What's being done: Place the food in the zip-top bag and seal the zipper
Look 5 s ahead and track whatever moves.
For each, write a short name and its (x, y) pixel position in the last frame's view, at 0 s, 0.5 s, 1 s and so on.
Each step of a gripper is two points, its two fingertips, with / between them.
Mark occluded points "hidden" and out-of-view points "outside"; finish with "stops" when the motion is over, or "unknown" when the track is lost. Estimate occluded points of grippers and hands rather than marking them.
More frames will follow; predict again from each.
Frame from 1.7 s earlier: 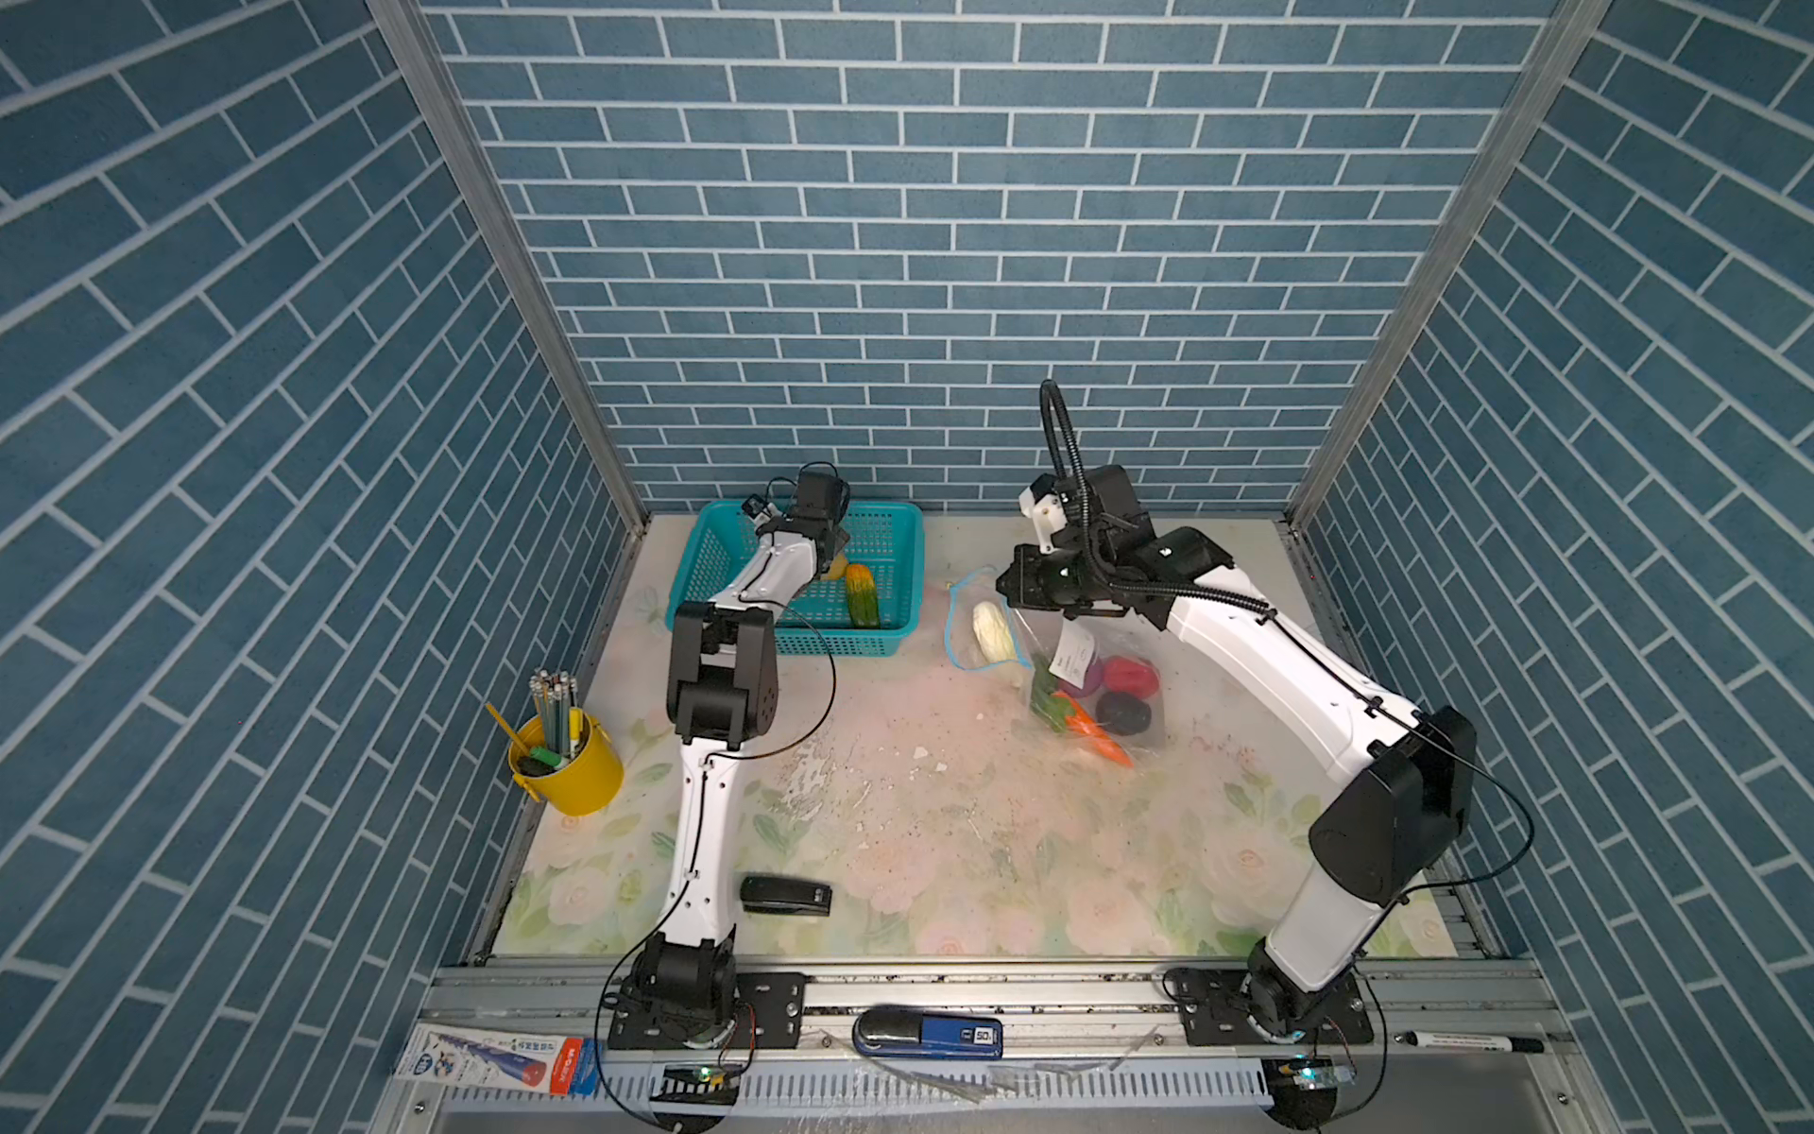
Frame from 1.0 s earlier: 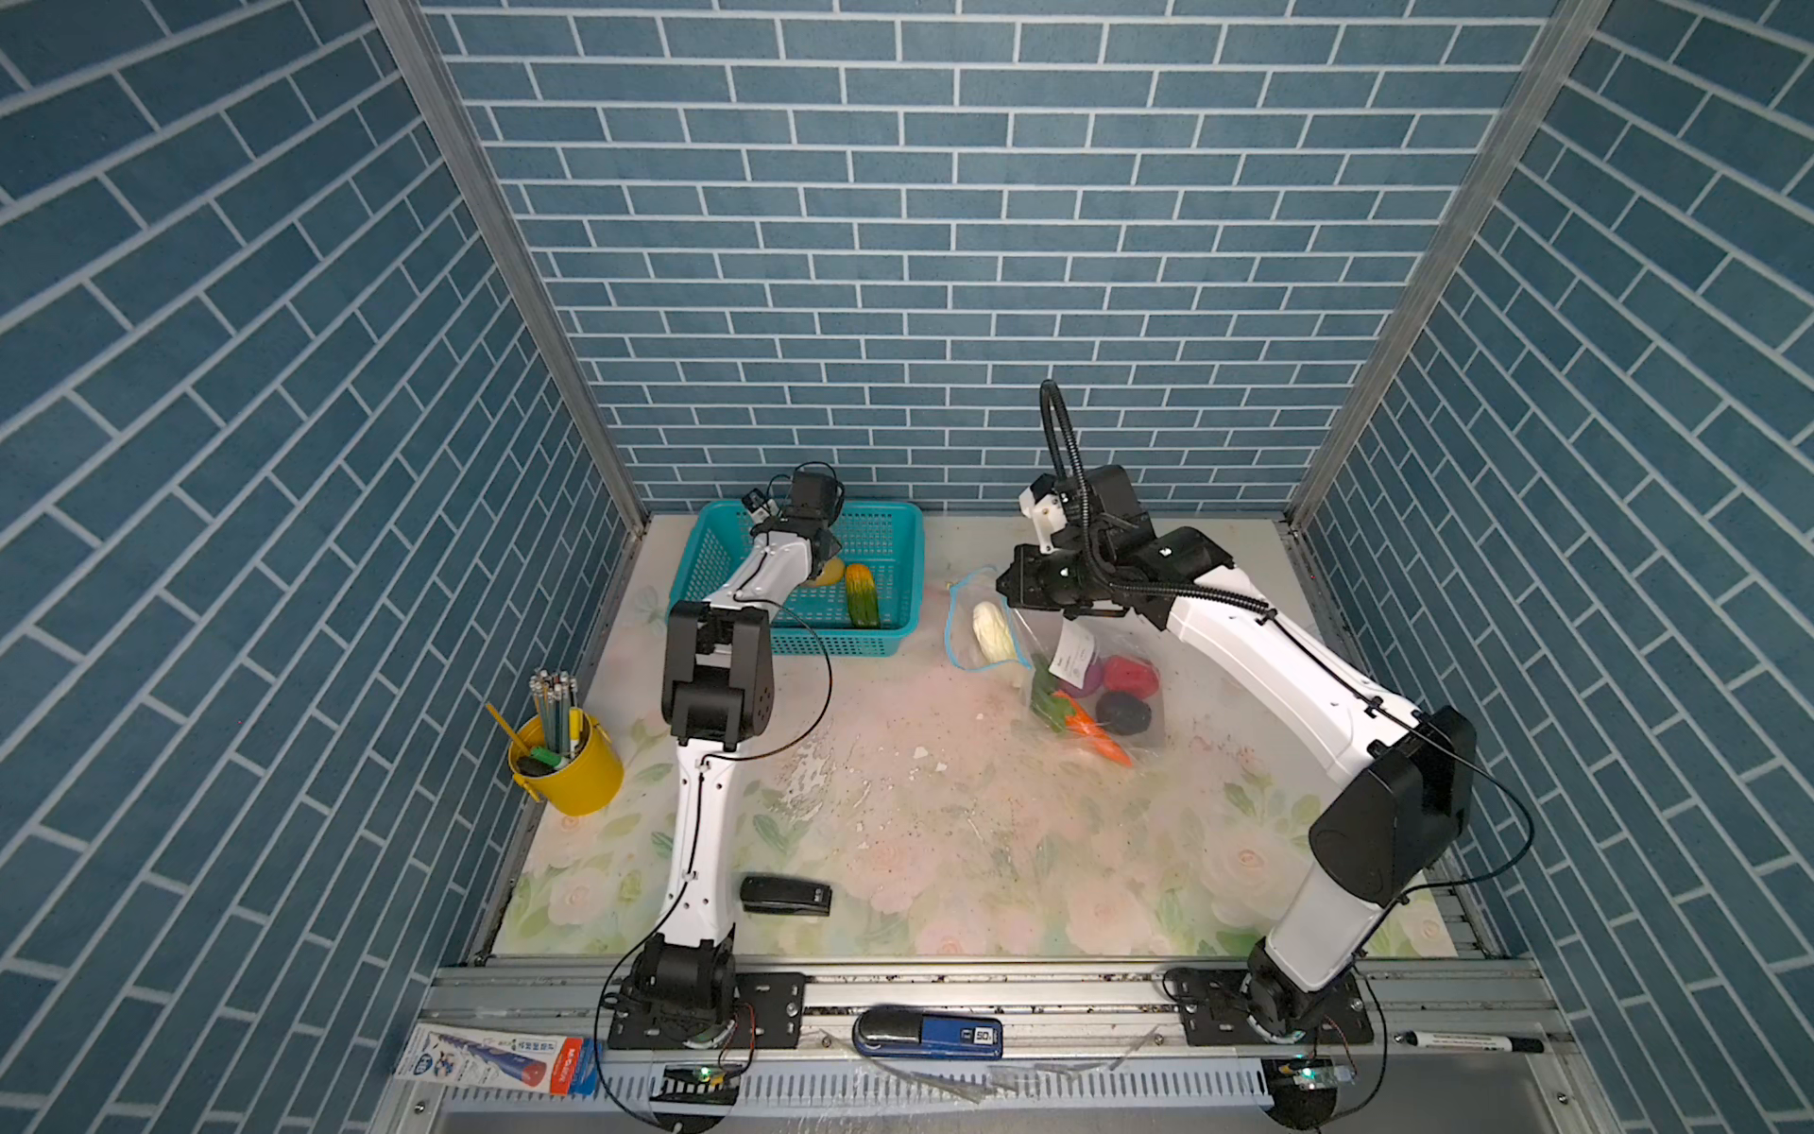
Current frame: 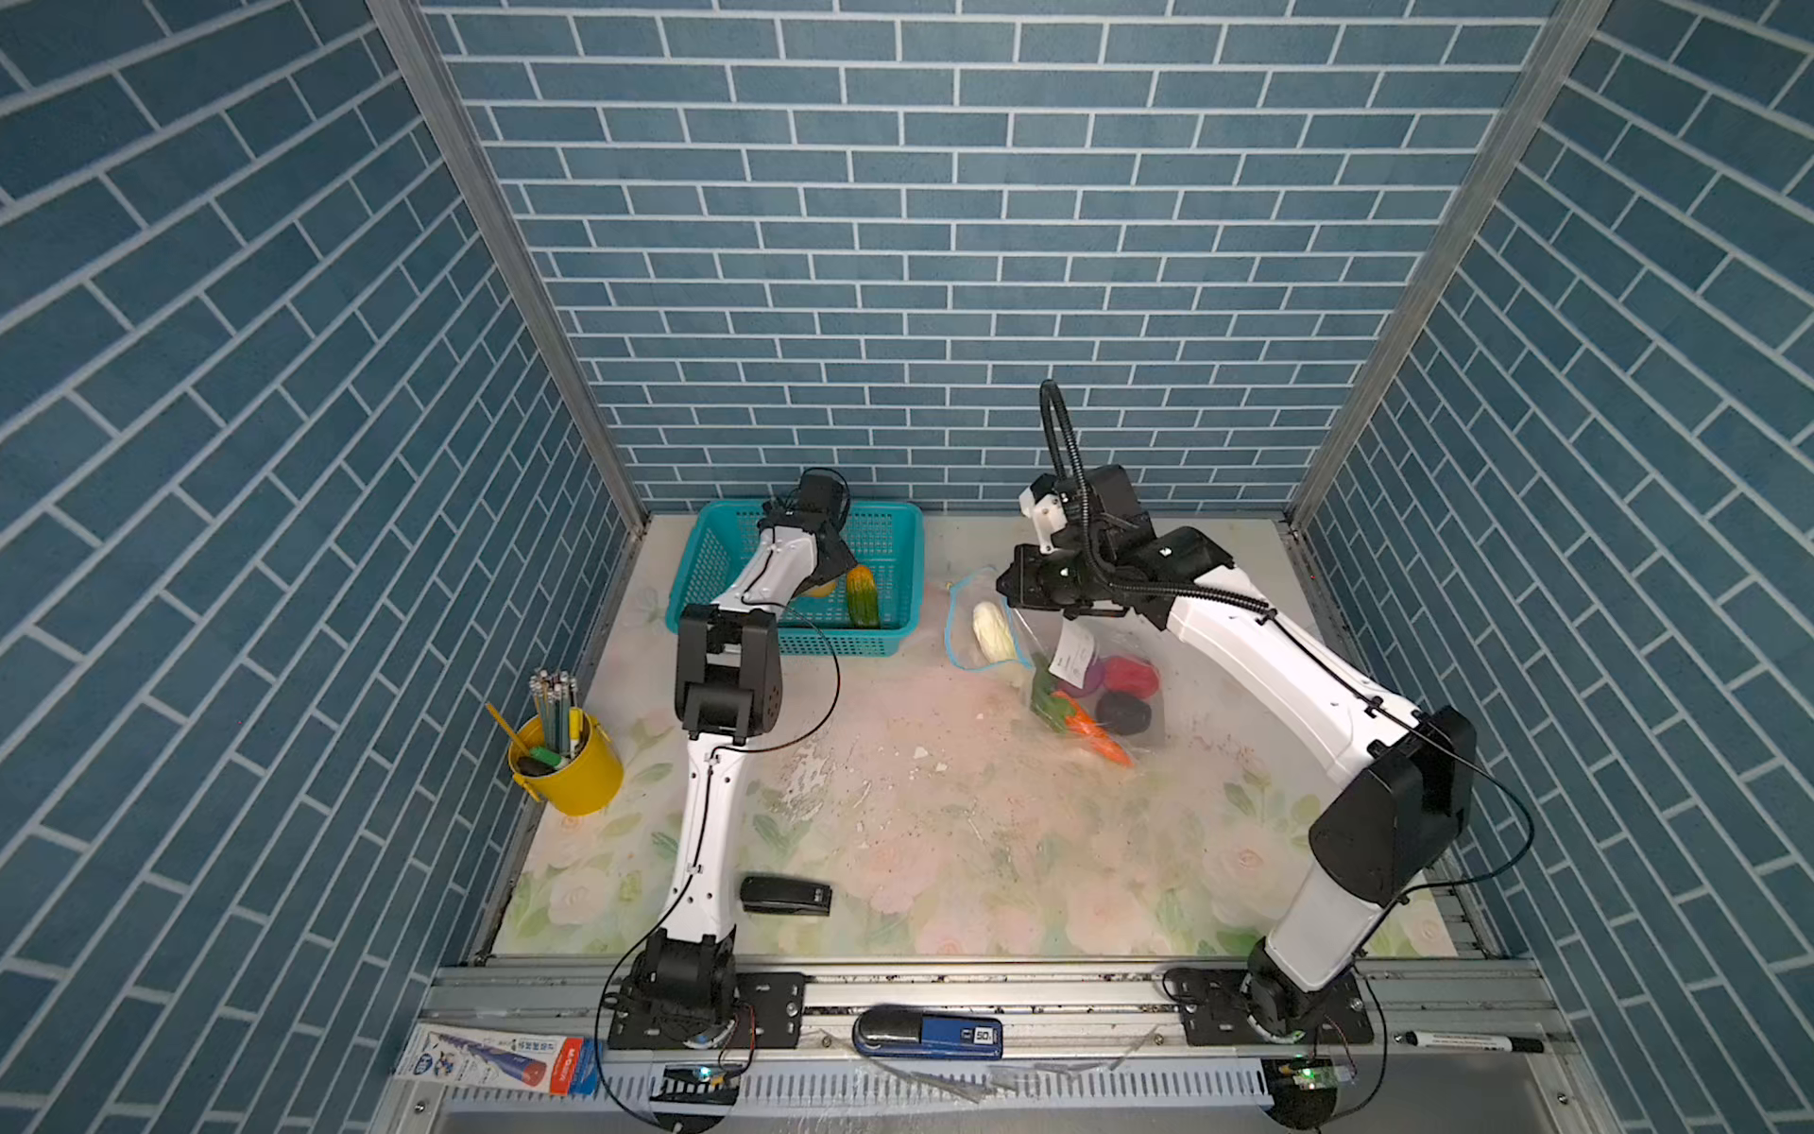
yellow potato: (819, 581) (819, 581) (815, 566) (845, 568) (887, 577) (930, 587) (958, 593) (964, 599) (966, 606) (971, 617) (974, 630)
robot's left gripper: (780, 591)/(830, 564) (786, 588)/(823, 569) (783, 566)/(821, 548) (818, 572)/(859, 555) (870, 590)/(913, 575) (916, 596)/(954, 587) (951, 596)/(980, 590) (956, 604)/(985, 598) (961, 611)/(990, 605) (964, 620)/(994, 614) (961, 630)/(994, 625)

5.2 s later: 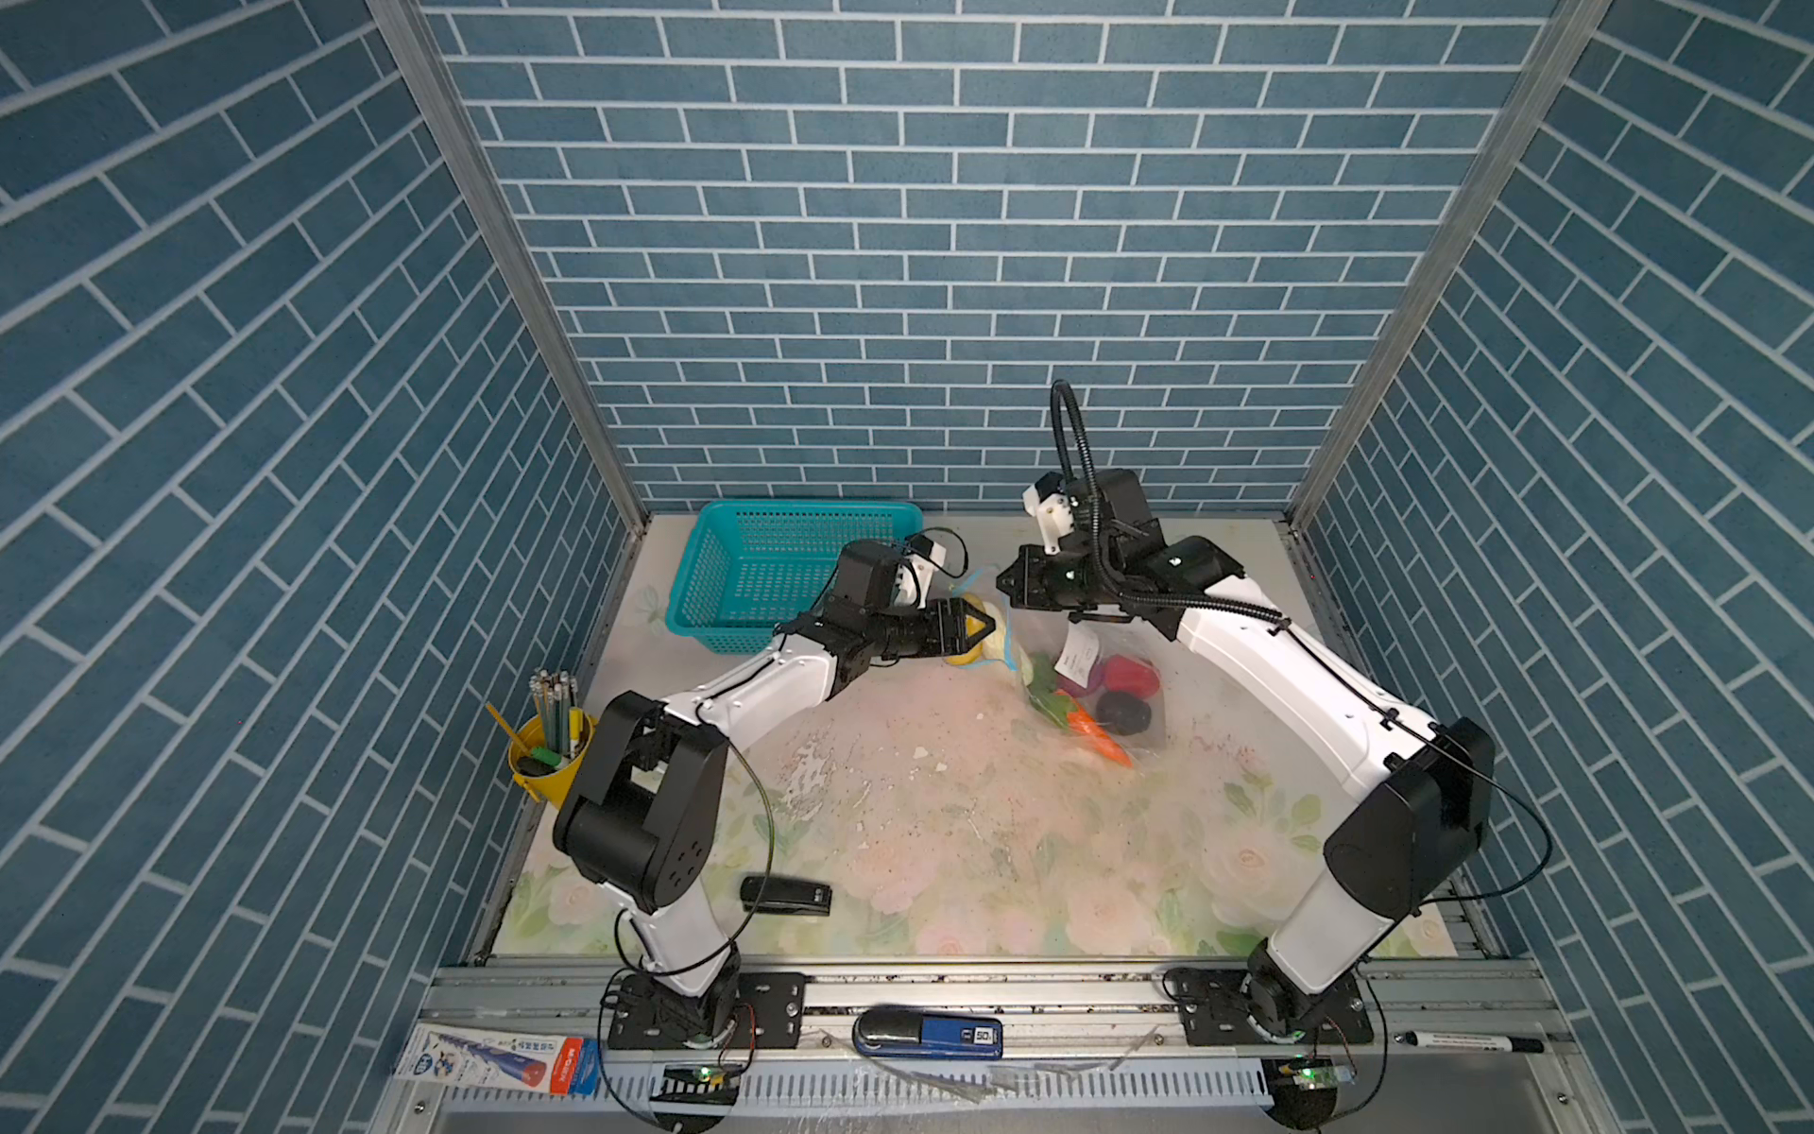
yellow potato: (975, 635) (1041, 680) (1067, 702) stops
robot's left gripper: (961, 629)/(994, 625) (958, 628)/(995, 625) (953, 627)/(991, 623) (903, 598)/(948, 592) (848, 581)/(899, 569) (837, 591)/(887, 577) (835, 599)/(884, 584) (838, 584)/(883, 569) (843, 593)/(884, 580) stops

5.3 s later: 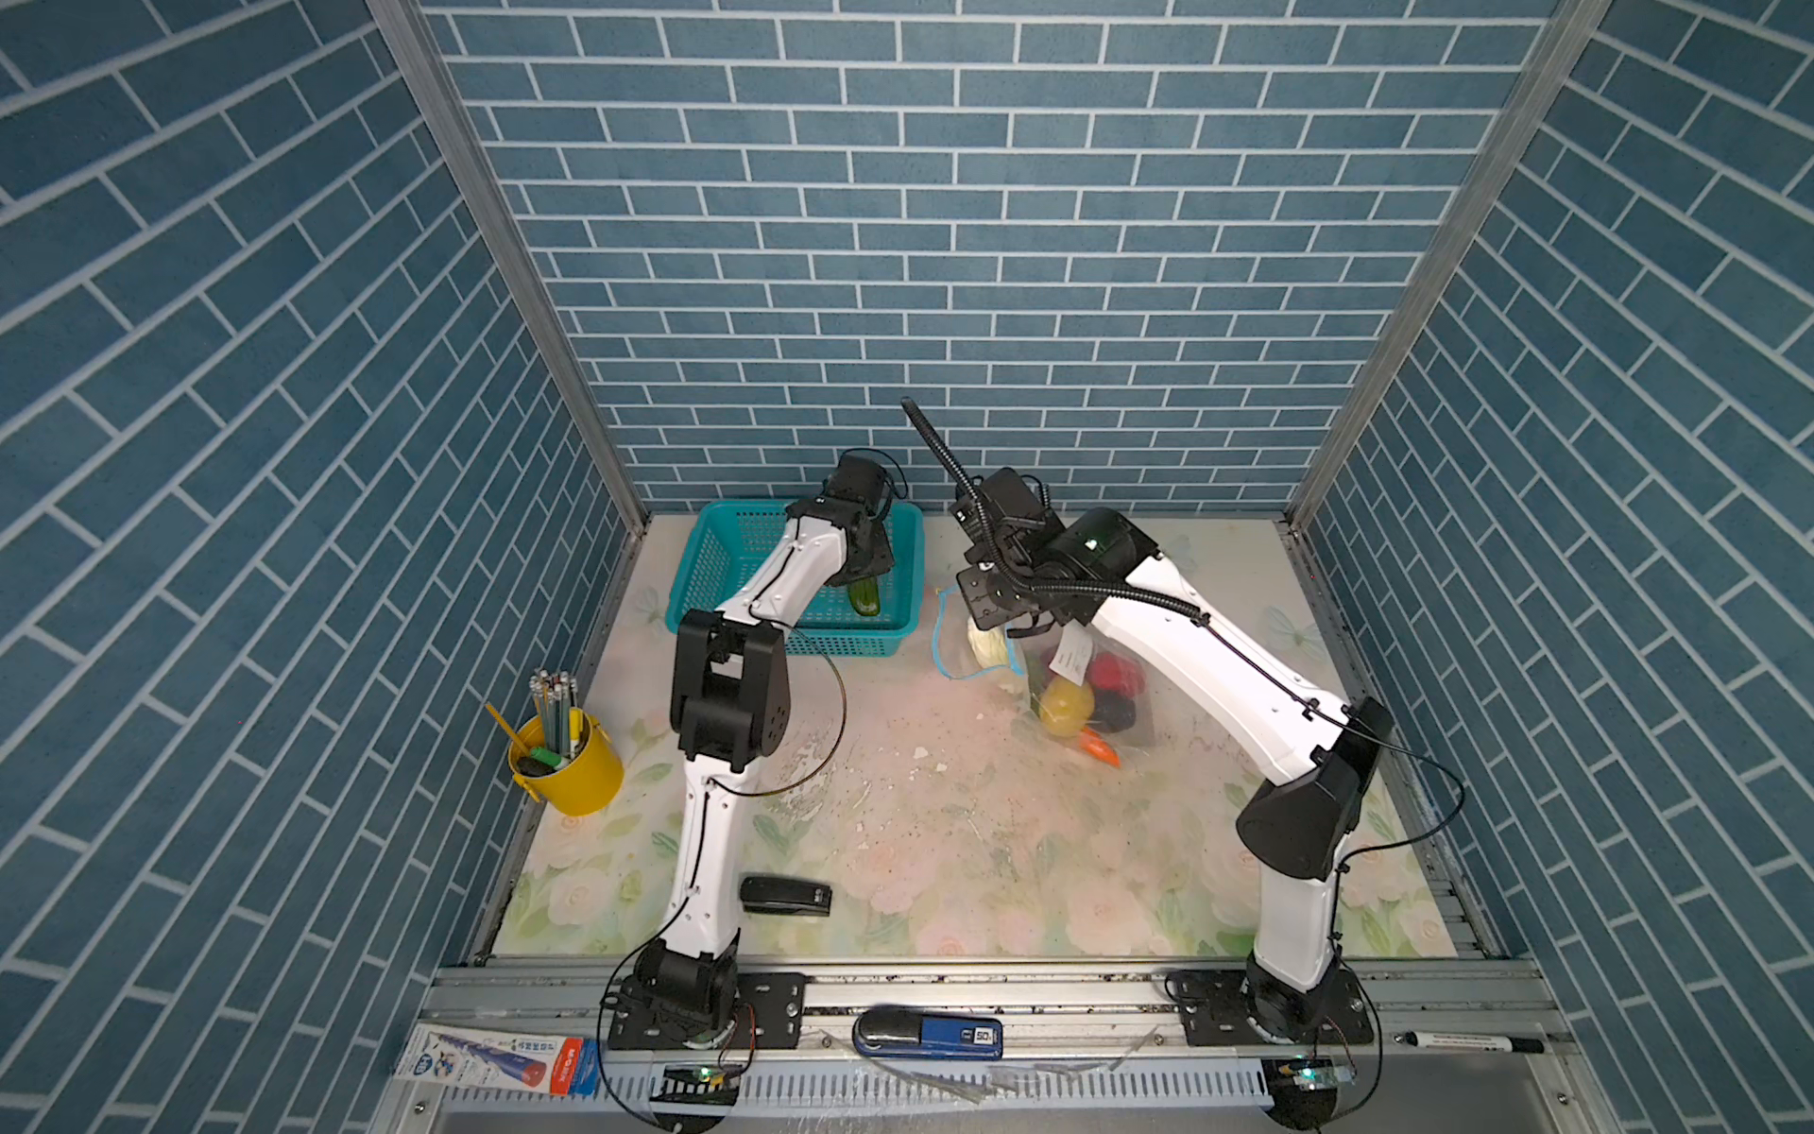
green and orange papaya: (865, 587) (870, 607) (875, 628) (904, 619) (935, 609) (946, 622) (957, 630) (966, 616) (969, 623) (975, 647) (988, 659)
white radish: (986, 638) (986, 639) (986, 640) (988, 641) (990, 641) (993, 644) (995, 647) (995, 649) (998, 652) (1003, 665) (1003, 672)
robot's left gripper: (848, 570)/(873, 563) (839, 579)/(865, 571) (856, 594)/(884, 586) (900, 608)/(927, 608) (933, 601)/(955, 617) (946, 608)/(956, 636) (968, 618)/(971, 649) (979, 604)/(980, 634) (980, 614)/(981, 642) (985, 638)/(985, 665) (987, 646)/(986, 684)

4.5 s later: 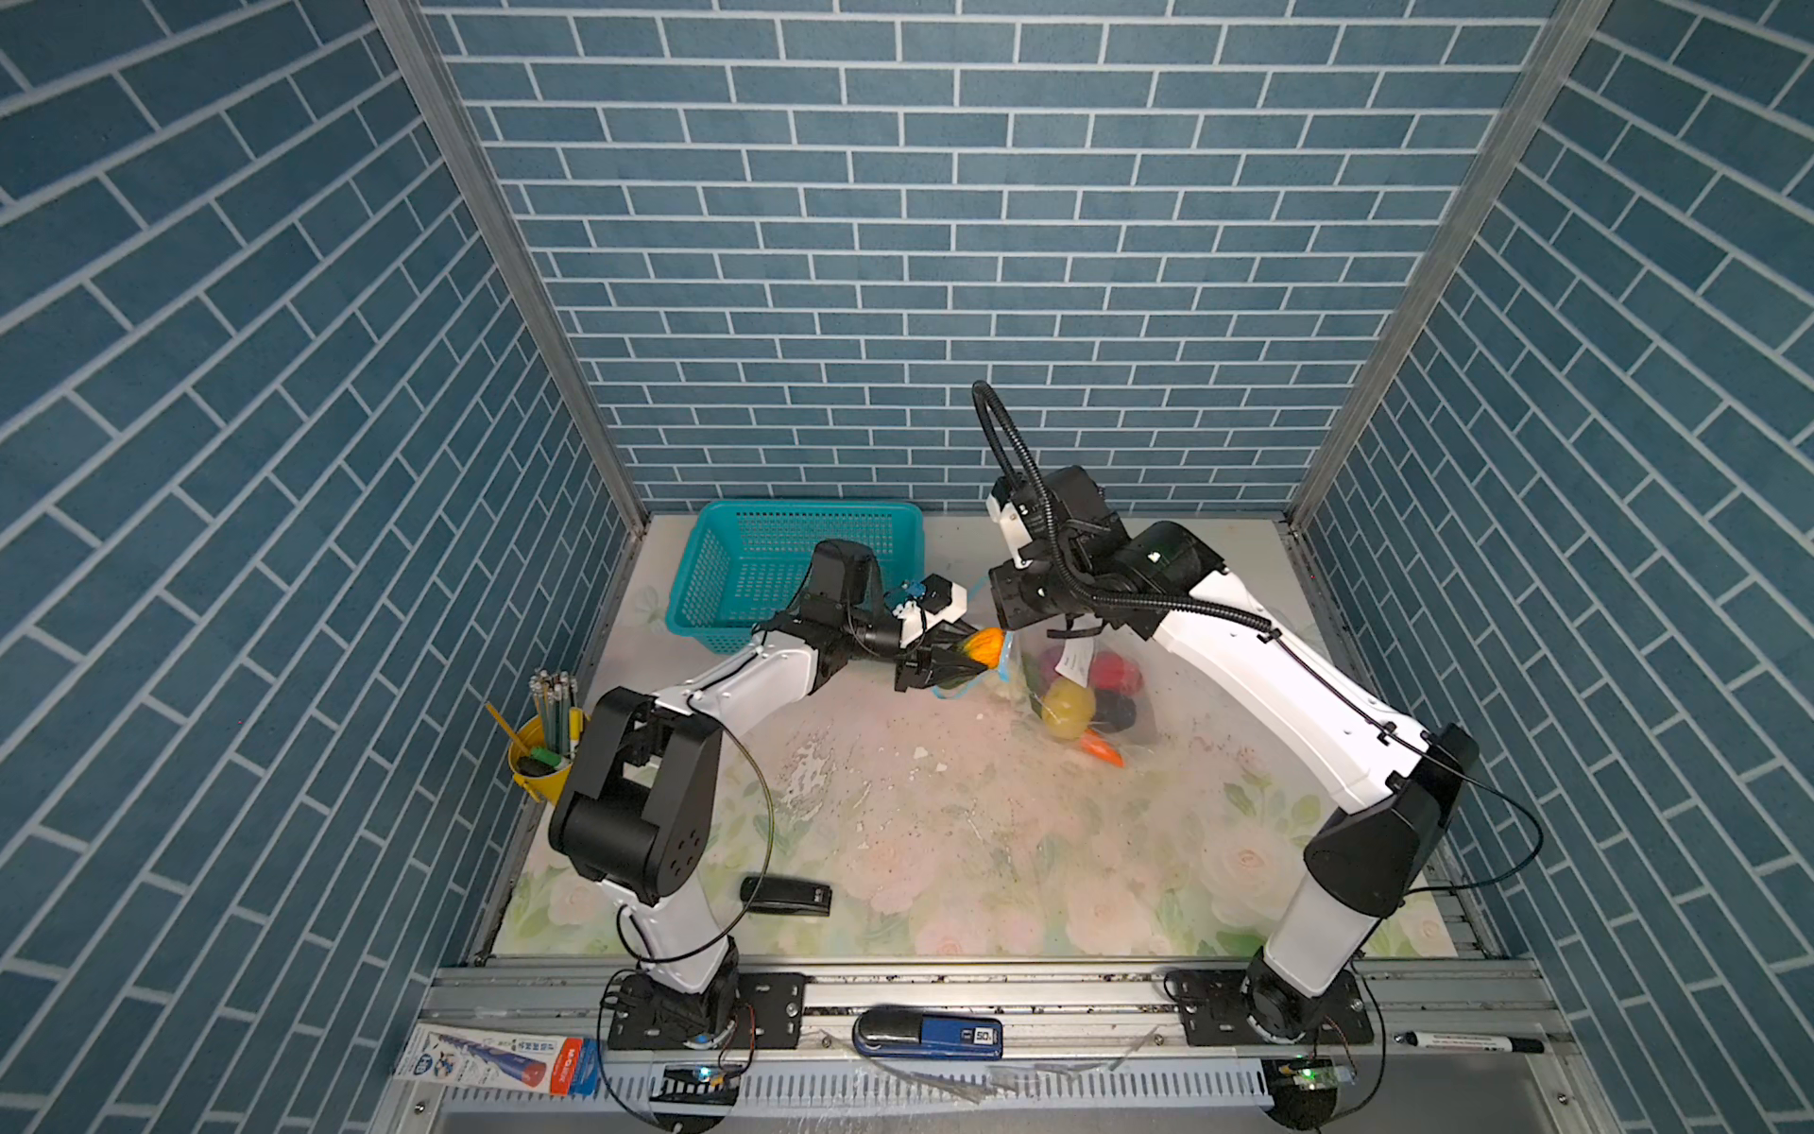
green and orange papaya: (975, 649) (989, 659) (996, 664) stops
white radish: (1003, 666) (1003, 672) (1001, 670) (995, 659) (990, 648) (989, 644) (984, 646) (984, 646) (984, 638) (984, 630) (984, 622)
red round food: (1114, 675) (1114, 675) (1114, 675) (1114, 675) (1114, 675) (1113, 675) (1103, 675) (1099, 675) (1092, 677) (1085, 679) (1075, 683)
robot's left gripper: (985, 641)/(985, 668) (986, 646)/(986, 685) (982, 642)/(985, 684) (977, 621)/(986, 667) (975, 617)/(986, 665) (960, 593)/(983, 641) (933, 620)/(965, 632) (921, 647)/(947, 651) (924, 658)/(940, 660) (933, 662)/(934, 662) (963, 626)/(964, 627)

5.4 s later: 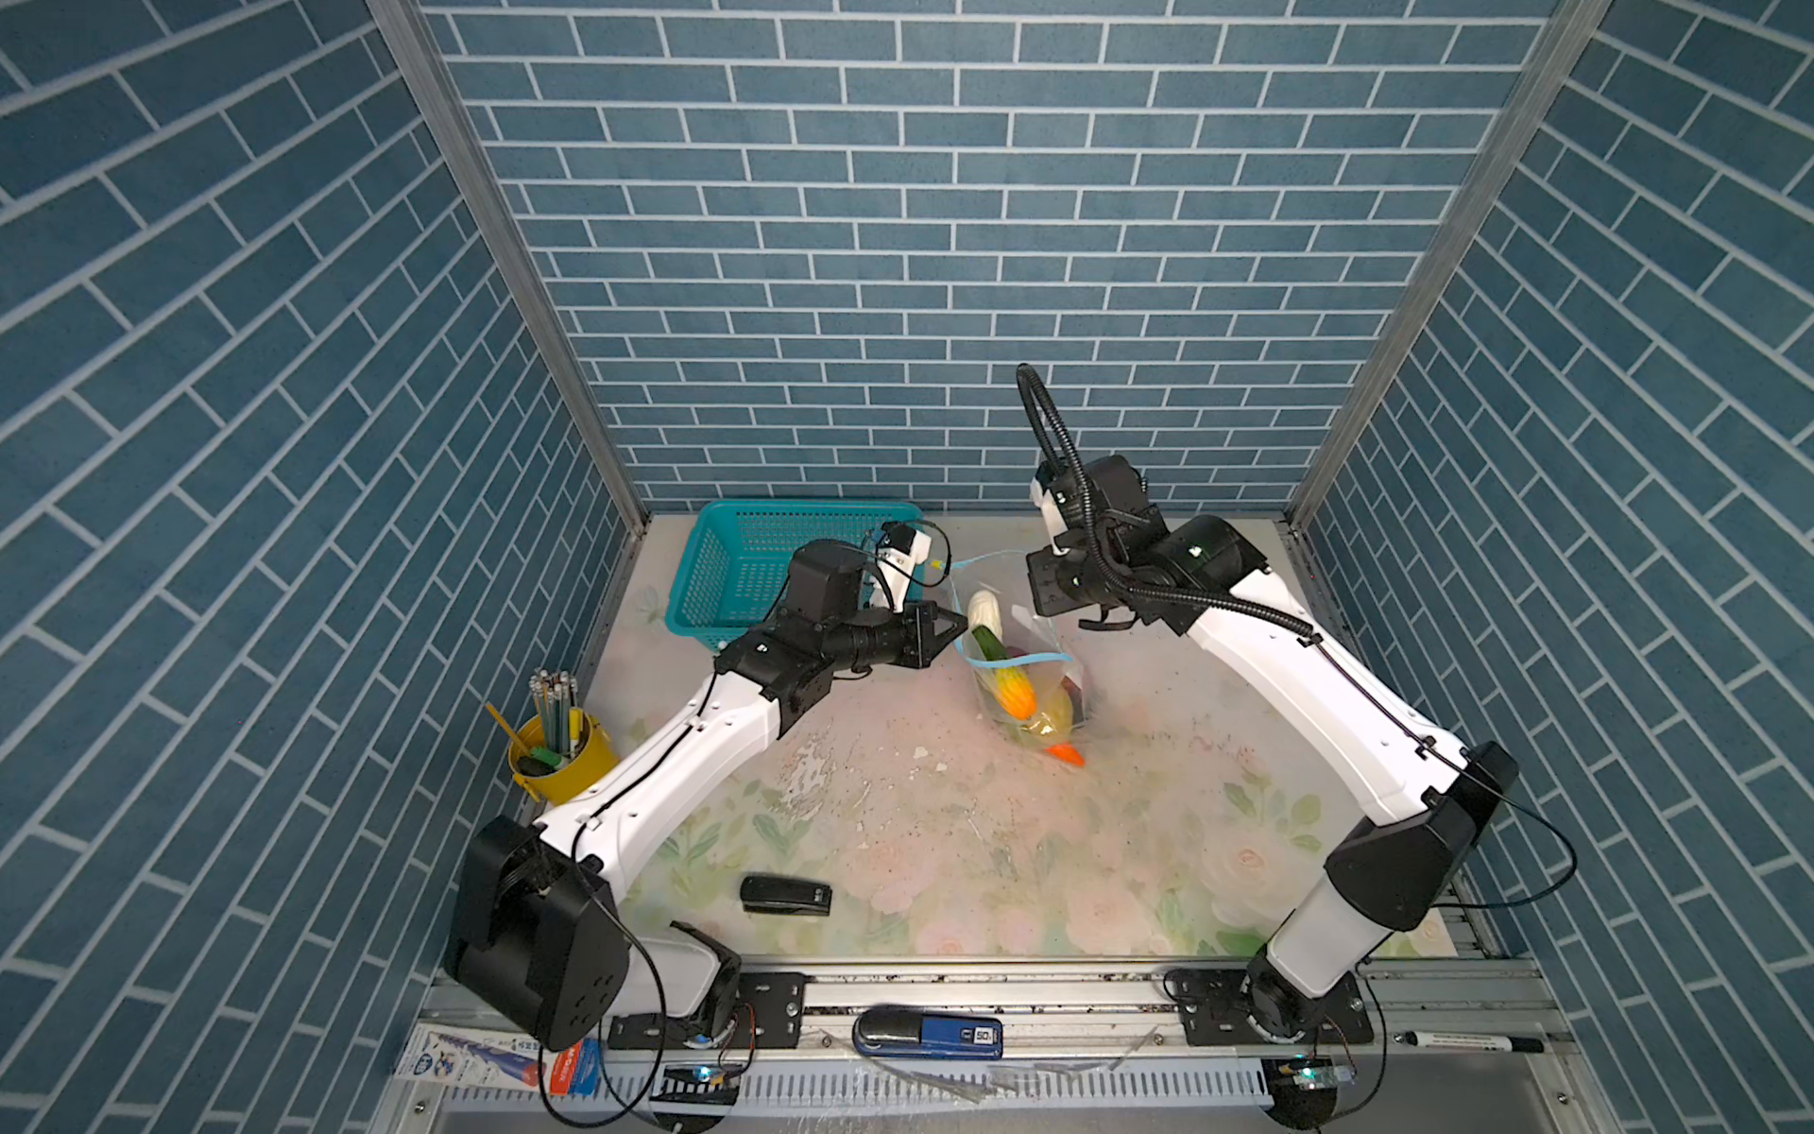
yellow potato: (1052, 709) (1020, 666) (1117, 681) (1148, 704) (1128, 716) stops
green and orange papaya: (1003, 675) (1017, 655) (1084, 686) (1100, 716) (1080, 730) stops
clear zip-top bag: (1023, 661) (1032, 604) (1087, 622) (1103, 654) (1079, 678) (1066, 681) stops
white radish: (986, 618) (989, 601) (1063, 605) (1083, 623) (1054, 646) (1040, 660) stops
orange carrot: (1057, 748) (1009, 692) (1094, 714) (1128, 737) (1114, 747) stops
red round food: (1063, 689) hidden hidden (1137, 674) (1115, 673) stops
robot's left gripper: (966, 623)/(967, 623) (1007, 574)/(1008, 574) (1014, 566)/(1015, 566) (1047, 587)/(1049, 587) (992, 612)/(1010, 611) (915, 595)/(963, 589) (809, 594)/(859, 572) (801, 616)/(849, 594) (795, 635)/(843, 614) (804, 644)/(847, 624) (772, 619)/(827, 603)
robot's right gripper: (1044, 571)/(1044, 571) (1078, 540)/(1078, 540) (1121, 543)/(1121, 543) (1127, 566)/(1127, 566) (1056, 594)/(1056, 594) (1028, 606)/(1028, 606) (1016, 596)/(1016, 596) (1015, 596)/(1015, 596) (1022, 592)/(1023, 592) stops

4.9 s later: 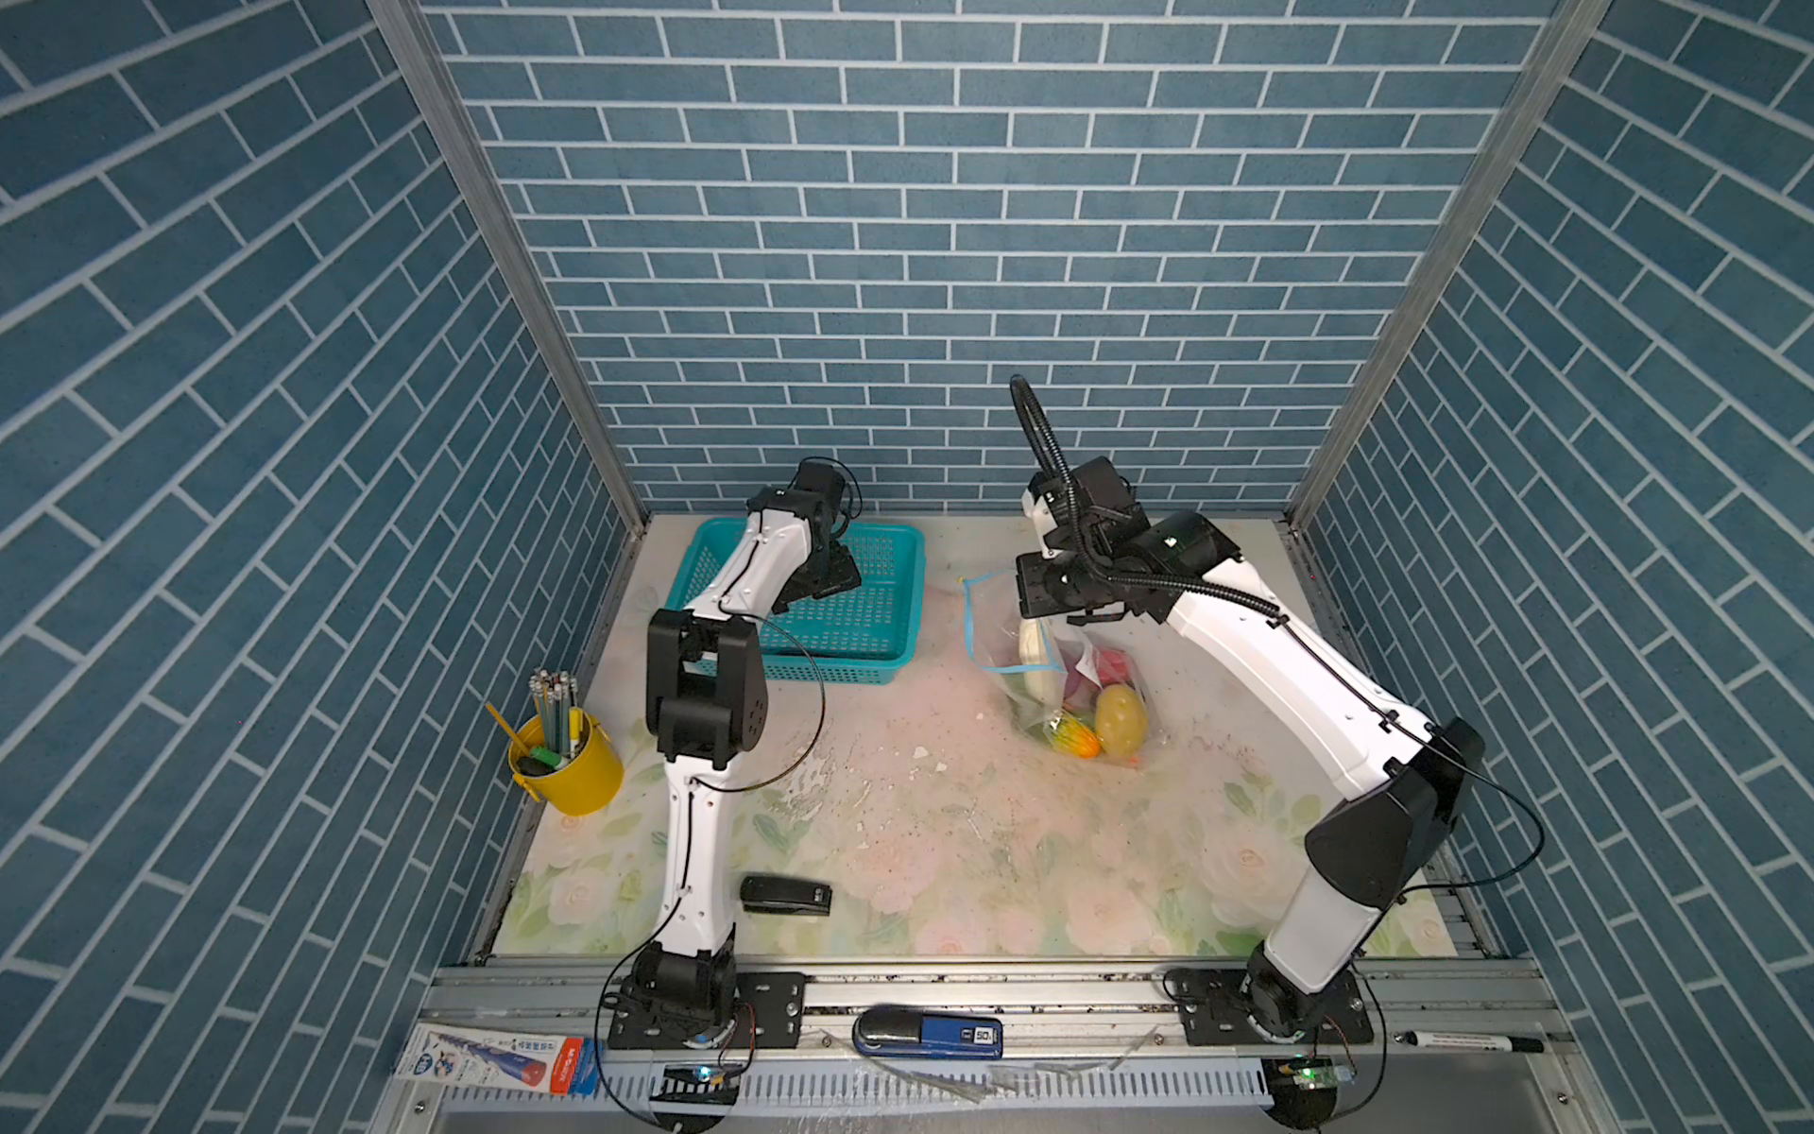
long dark eggplant: (833, 655) (833, 658) (841, 653) (843, 649) (839, 649) (837, 649) (831, 647) (848, 637) (886, 619) (925, 604) (969, 604)
robot's left gripper: (788, 607)/(839, 589) (759, 658)/(818, 638) (791, 668)/(843, 647) (819, 626)/(866, 604) (778, 610)/(833, 591) (784, 661)/(832, 643) (809, 650)/(834, 639) (802, 632)/(825, 622) (805, 547)/(830, 534) (877, 535)/(906, 525) (918, 532)/(948, 526)

